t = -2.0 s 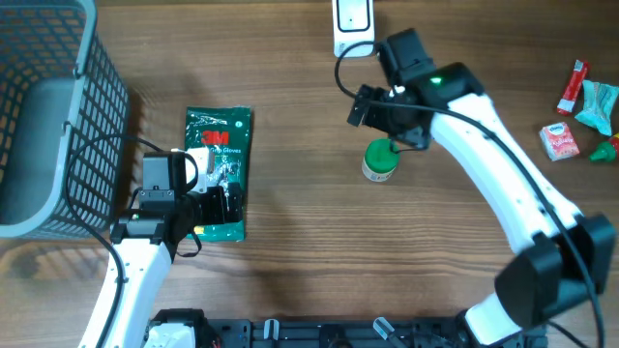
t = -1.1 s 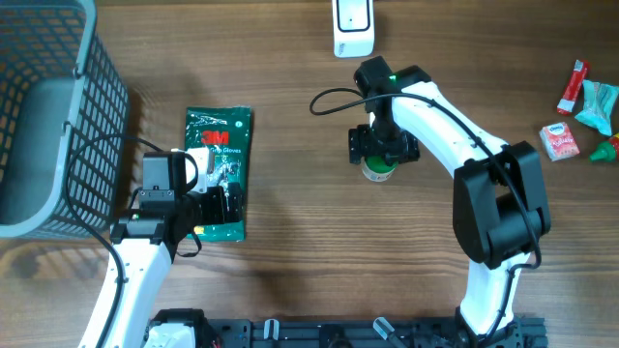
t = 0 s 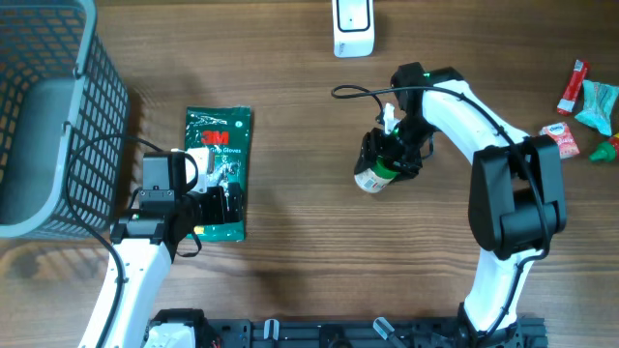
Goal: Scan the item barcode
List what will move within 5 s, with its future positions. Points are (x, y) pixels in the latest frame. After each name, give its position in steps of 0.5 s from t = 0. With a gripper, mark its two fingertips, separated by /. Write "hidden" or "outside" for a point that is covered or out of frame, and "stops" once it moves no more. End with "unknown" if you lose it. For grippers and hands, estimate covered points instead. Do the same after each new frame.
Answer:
white jar with green lid: (377, 174) (366, 190) (370, 196) (375, 209) (374, 167) (371, 122) (367, 75) (363, 28) (355, 10) hidden hidden
robot's right gripper: (357, 174)/(383, 183) (341, 187)/(362, 202) (348, 193)/(368, 205) (353, 205)/(373, 219) (354, 171)/(374, 183) (381, 92)/(408, 98) (371, 53)/(401, 48) (356, 30)/(384, 22) (342, 6)/outside outside (536, 46)/(565, 63)

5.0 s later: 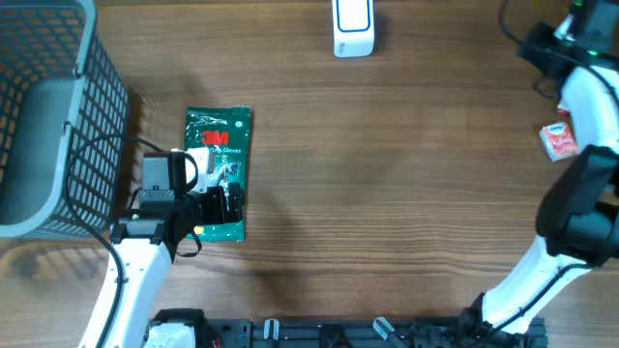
green 3M gloves packet: (216, 174) (216, 174) (216, 174) (216, 174) (216, 174) (216, 174) (216, 174) (238, 182) (286, 199) (290, 203) (290, 206)
robot's left gripper: (199, 198)/(243, 195) (199, 198)/(243, 195) (199, 198)/(243, 195) (199, 198)/(243, 195) (199, 195)/(243, 193) (197, 167)/(239, 157) (166, 172)/(202, 152) (199, 166)/(230, 147) (261, 183)/(284, 172) (268, 187)/(271, 186) (269, 187)/(269, 186)
robot's right gripper: (531, 42)/(561, 58) (529, 86)/(560, 104) (556, 54)/(597, 80) (453, 52)/(483, 83) (389, 138)/(429, 159) (386, 166)/(424, 187) (385, 165)/(423, 186) (384, 161)/(422, 182) (384, 166)/(422, 187) (367, 171)/(399, 193) (312, 199)/(331, 213)

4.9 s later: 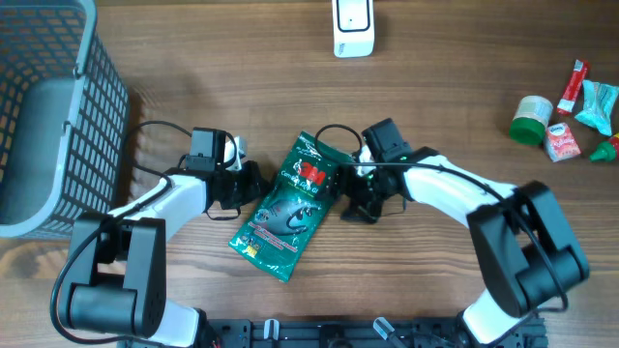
green 3M gloves packet: (291, 206) (300, 207) (337, 210) (361, 212) (363, 207) (387, 189) (387, 189) (387, 189) (387, 183) (381, 177) (369, 173)
robot's left gripper: (268, 187)/(269, 186) (268, 187)/(269, 186) (267, 187)/(281, 180) (267, 188)/(284, 178) (266, 188)/(287, 177) (266, 188)/(290, 176) (302, 188)/(311, 158) (328, 189)/(336, 149) (336, 181)/(340, 163) (337, 162)/(337, 161) (319, 151)/(320, 151)
robot's right gripper: (317, 199)/(342, 216) (316, 205)/(317, 206) (379, 210)/(379, 210) (383, 221)/(383, 221) (391, 210)/(391, 210) (395, 197)/(395, 197) (397, 195)/(397, 195) (397, 197)/(397, 197) (397, 197)/(397, 197) (384, 130)/(394, 157) (387, 145)/(420, 131)

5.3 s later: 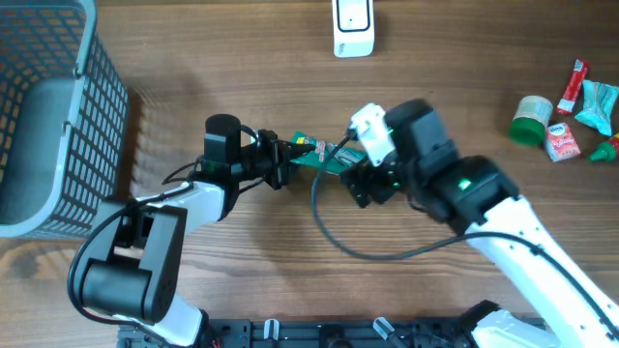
green 3M gloves packet: (360, 172) (346, 174) (344, 174) (343, 172) (339, 168) (346, 165) (346, 160) (349, 170) (345, 173) (346, 172) (375, 153)
robot's left gripper: (314, 149)/(314, 149) (302, 148)/(302, 147) (301, 147)/(301, 146) (299, 146)/(299, 145) (294, 145)/(294, 144) (295, 163)/(289, 123) (274, 170)/(282, 136) (217, 158)/(259, 142) (190, 168)/(237, 153) (194, 182)/(242, 168) (201, 188)/(248, 174)
robot's right gripper: (344, 176)/(382, 144) (345, 176)/(380, 146) (329, 187)/(367, 150) (329, 190)/(364, 158) (347, 174)/(352, 170) (356, 172)/(356, 172) (353, 183)/(354, 183) (359, 188)/(360, 187) (355, 194)/(355, 193) (349, 200)/(349, 199) (381, 165)/(381, 165)

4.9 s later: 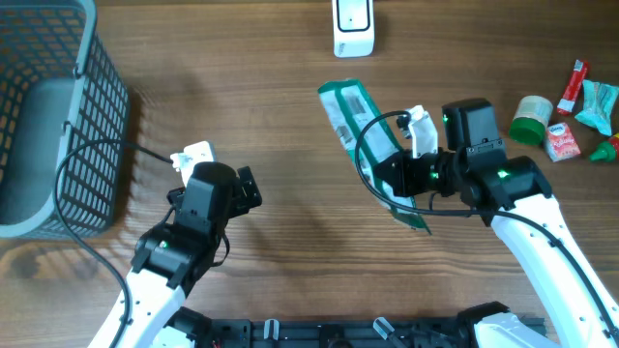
green 3M gloves packet: (372, 155) (381, 150) (381, 150) (371, 155) (347, 164) (365, 116) (382, 68) (399, 29) (409, 27) (419, 25) (473, 34)
robot's left gripper: (200, 186)/(247, 172) (187, 184)/(236, 169) (169, 180)/(226, 174) stops
robot's right gripper: (376, 170)/(377, 170) (385, 163)/(385, 163) (386, 163)/(386, 162) (363, 175)/(364, 175) (346, 198)/(346, 198) (367, 169)/(368, 168) (409, 103)/(410, 102) (406, 48)/(407, 47) (402, 23)/(402, 23) (418, 21)/(418, 21) (520, 12)/(521, 12)

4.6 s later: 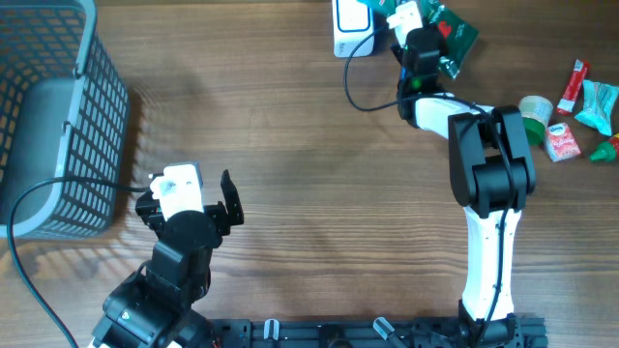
green 3M gloves packet: (421, 24) (486, 36) (551, 48) stops
robot's right gripper: (426, 18)/(427, 18) (556, 39)/(557, 39) (543, 63)/(584, 73) (553, 17)/(603, 37) (553, 39)/(613, 57) (514, 174)/(575, 193) (504, 170)/(569, 177) (457, 182)/(512, 170) (431, 185)/(480, 172) (420, 191)/(466, 175) (420, 191)/(466, 175)

